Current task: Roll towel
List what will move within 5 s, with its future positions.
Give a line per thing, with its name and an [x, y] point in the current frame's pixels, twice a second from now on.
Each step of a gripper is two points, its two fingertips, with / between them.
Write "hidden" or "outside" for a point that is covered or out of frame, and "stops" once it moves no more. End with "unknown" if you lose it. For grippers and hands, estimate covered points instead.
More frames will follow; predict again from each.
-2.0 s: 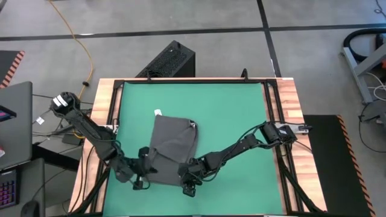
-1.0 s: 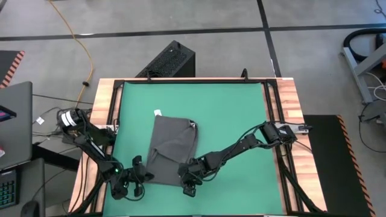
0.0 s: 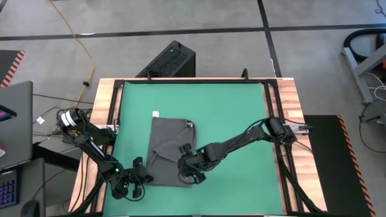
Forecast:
robot's right gripper: [185, 169]/[182, 162] [185, 166]/[181, 158] [188, 166]/[184, 159] [186, 165]/[183, 159] [188, 164]/[185, 158] [189, 160]/[188, 160] [183, 156]/[183, 156] [187, 156]/[187, 156] [188, 160]/[187, 158] [186, 157]/[186, 156] [169, 139]/[169, 139]

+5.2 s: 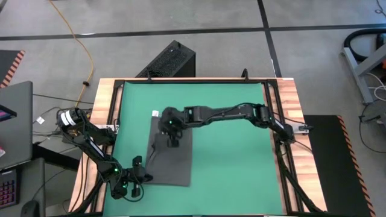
robot's left gripper: [151, 175]/[151, 175] [150, 175]/[150, 175] [150, 175]/[150, 175] [150, 175]/[150, 175] [150, 175]/[150, 175] [150, 175]/[150, 175] [150, 175]/[150, 175] [150, 177]/[150, 177] [152, 171]/[152, 171] [158, 161]/[158, 161] [155, 149]/[155, 149]
robot's right gripper: [162, 132]/[162, 131] [159, 127]/[159, 127] [156, 122]/[156, 120] [159, 119]/[159, 114] [178, 127]/[178, 125] [184, 121]/[184, 121] [185, 120]/[185, 119] [171, 119]/[171, 117] [162, 162]/[162, 162] [177, 182]/[177, 181] [182, 186]/[182, 185]

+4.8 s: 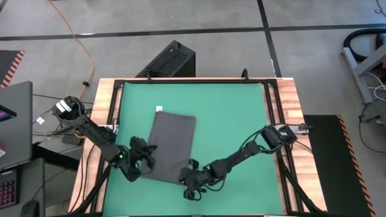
robot's left gripper: [158, 147]/[158, 147] [152, 158]/[152, 158] [154, 152]/[154, 152] [151, 152]/[151, 152] [156, 158]/[156, 158] [156, 179]/[156, 179] [145, 192]/[141, 198] [147, 185]/[144, 193] [151, 184]/[148, 191] [150, 181]/[147, 188] [149, 179]/[148, 181]
robot's right gripper: [180, 183]/[180, 182] [182, 186]/[182, 185] [182, 186]/[182, 186] [182, 186]/[182, 186] [187, 185]/[187, 185] [187, 179]/[187, 177] [192, 190]/[189, 178] [192, 191]/[187, 179] [190, 190]/[185, 179] [190, 188]/[186, 178] [188, 183]/[188, 181]

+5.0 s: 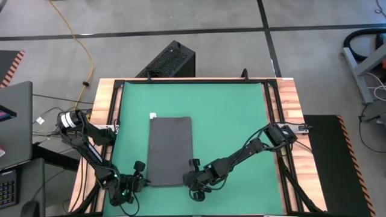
gray towel: [170, 151] [174, 158] [176, 161] [179, 161] [179, 158] [180, 154] [181, 148] [183, 140] [184, 132] [186, 125] [189, 120]
robot's left gripper: [149, 179]/[148, 181] [153, 189]/[153, 189] [152, 187]/[152, 187] [157, 184]/[157, 184] [158, 180]/[158, 180] [160, 181]/[160, 181] [165, 172]/[165, 172] [165, 164]/[165, 164] [169, 155]/[169, 155] [167, 151]/[167, 151] [169, 142]/[169, 142]
robot's right gripper: [188, 183]/[188, 181] [190, 194]/[190, 193] [190, 196]/[190, 196] [193, 196]/[193, 195] [195, 188]/[195, 188] [197, 185]/[197, 184] [199, 172]/[199, 172] [198, 159]/[198, 159] [203, 158]/[203, 157] [202, 149]/[202, 149] [206, 147]/[206, 146]

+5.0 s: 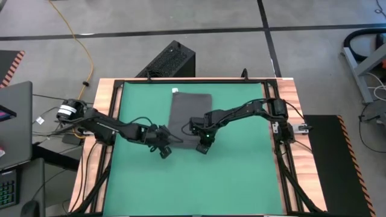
robot's right gripper: [206, 147]/[206, 147] [205, 144]/[205, 143] [207, 132]/[207, 130] [202, 137]/[202, 134] [200, 146]/[200, 145] [203, 138]/[203, 137] [204, 134]/[204, 133] [202, 148]/[202, 148] [203, 145]/[203, 145] [204, 138]/[204, 138] [207, 137]/[207, 136]

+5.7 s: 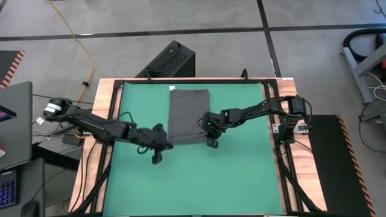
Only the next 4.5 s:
robot's left gripper: [174, 147]/[174, 147] [176, 145]/[176, 145] [178, 139]/[178, 139] [177, 139]/[177, 139] [177, 141]/[177, 141] [177, 141]/[177, 141] [177, 141]/[177, 141] [177, 141]/[177, 141] [180, 142]/[180, 142] [175, 141]/[175, 141]
robot's right gripper: [207, 137]/[207, 137] [207, 138]/[207, 137] [207, 138]/[207, 137] [207, 137]/[207, 137] [207, 140]/[207, 136] [208, 146]/[204, 138] [210, 137]/[207, 130] [210, 140]/[209, 134] [213, 140]/[213, 139] [213, 145]/[213, 145]

